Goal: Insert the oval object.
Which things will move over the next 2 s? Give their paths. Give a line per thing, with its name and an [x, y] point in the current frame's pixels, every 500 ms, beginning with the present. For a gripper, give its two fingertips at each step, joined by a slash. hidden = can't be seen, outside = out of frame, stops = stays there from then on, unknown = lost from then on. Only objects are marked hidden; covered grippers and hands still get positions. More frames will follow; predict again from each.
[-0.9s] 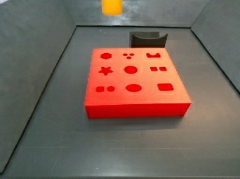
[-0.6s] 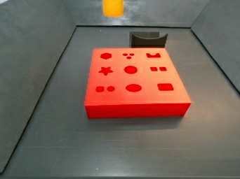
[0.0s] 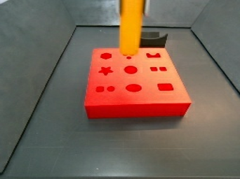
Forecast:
orange oval peg: [131, 26] [143, 52] [139, 62] [137, 72] [134, 82]
gripper: [143, 14]/[120, 15] [153, 45]/[133, 46] [149, 56]/[130, 57] [146, 66]/[128, 67] [142, 81]/[126, 81]

